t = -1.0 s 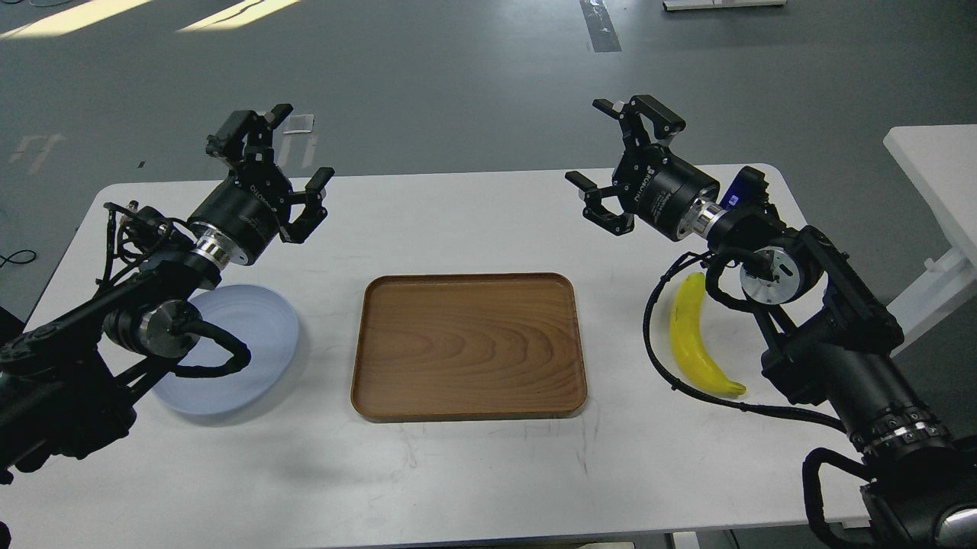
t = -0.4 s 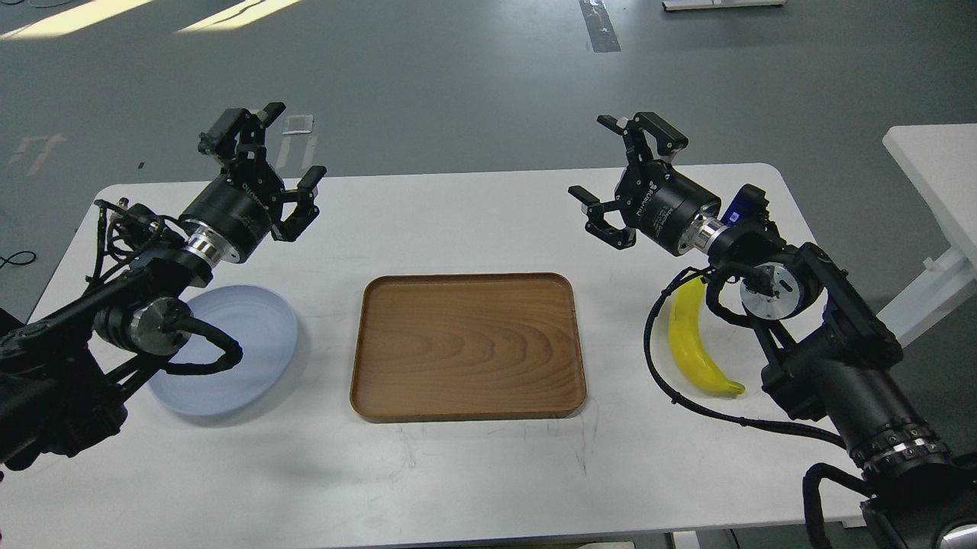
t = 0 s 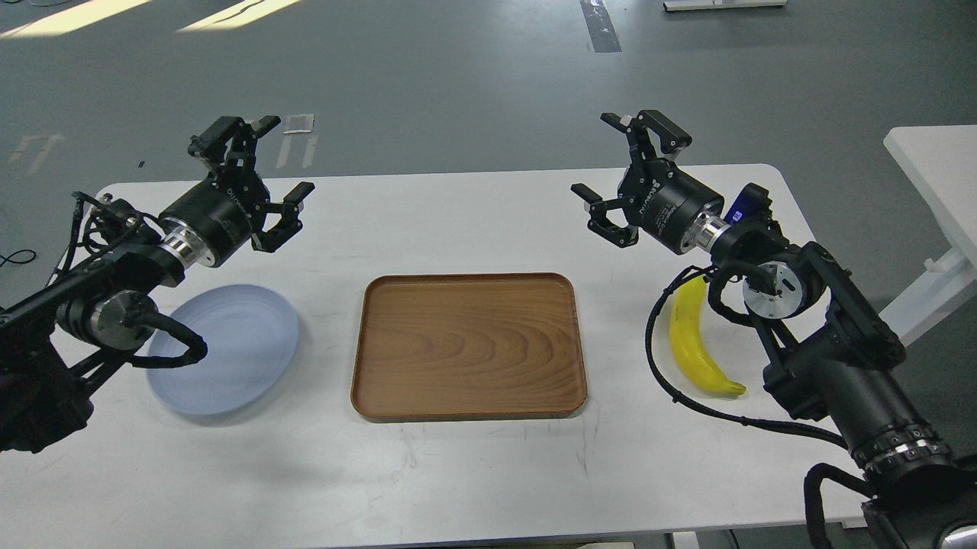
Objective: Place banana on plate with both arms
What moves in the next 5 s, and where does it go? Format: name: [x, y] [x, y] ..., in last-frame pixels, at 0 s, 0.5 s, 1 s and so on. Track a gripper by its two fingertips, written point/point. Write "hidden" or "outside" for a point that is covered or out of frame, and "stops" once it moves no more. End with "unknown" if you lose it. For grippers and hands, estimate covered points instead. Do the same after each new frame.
light blue plate: [223, 349] [223, 349] [223, 349] [223, 349] [223, 349] [223, 349] [223, 349] [227, 347] [284, 304] [428, 311] [466, 334]
robot's left gripper: [268, 113]/[304, 174] [259, 106]/[298, 168] [253, 106]/[291, 168] [274, 118]/[277, 172] [193, 265]/[137, 263] [166, 317]/[110, 321] [162, 339]/[126, 343] [164, 344]/[164, 344] [188, 295]/[188, 295] [410, 297]/[410, 297] [430, 298]/[430, 298]
robot's right gripper: [605, 117]/[575, 182] [600, 120]/[572, 186] [595, 124]/[568, 190] [595, 120]/[567, 186] [597, 129]/[569, 194] [594, 136]/[567, 200] [595, 137]/[568, 202] [596, 143]/[569, 207] [598, 143]/[570, 207] [603, 138]/[575, 202] [613, 140]/[584, 204]

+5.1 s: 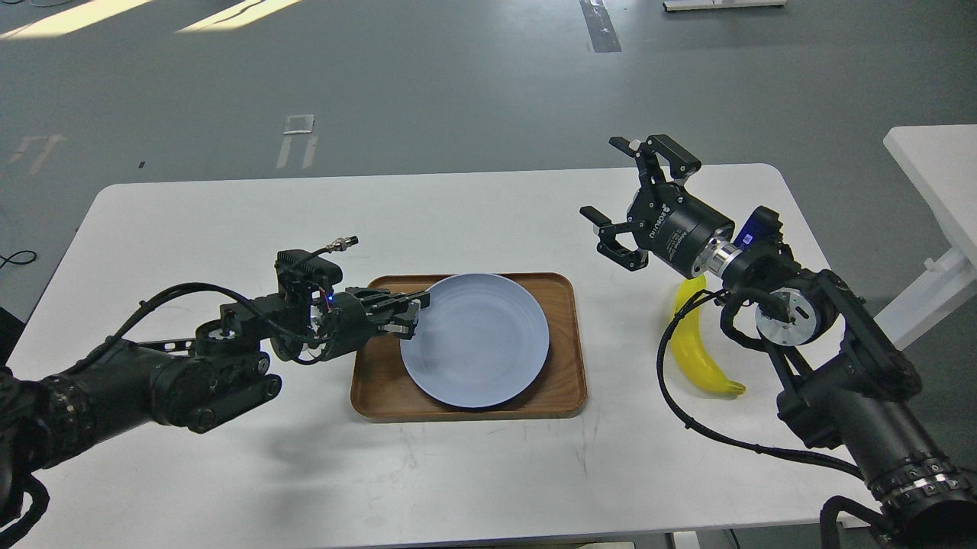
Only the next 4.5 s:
yellow banana: [695, 342] [695, 342] [695, 342] [680, 326] [659, 305] [581, 291] [501, 314] [480, 323] [484, 332] [488, 341]
robot's left gripper: [443, 306]/[408, 291] [447, 176]/[408, 188] [374, 40]/[386, 109] [343, 72]/[361, 138] [346, 89]/[362, 153] [350, 91]/[365, 155] [336, 86]/[352, 151] [322, 77]/[340, 142] [330, 77]/[347, 142] [334, 87]/[364, 153]
robot's right gripper: [613, 141]/[584, 205] [626, 149]/[606, 213] [680, 248]/[734, 249] [675, 332]/[704, 322] [674, 330]/[674, 330] [525, 300]/[525, 300] [499, 336]/[499, 336] [470, 364]/[504, 327] [468, 300]/[512, 270] [607, 99]/[591, 166]

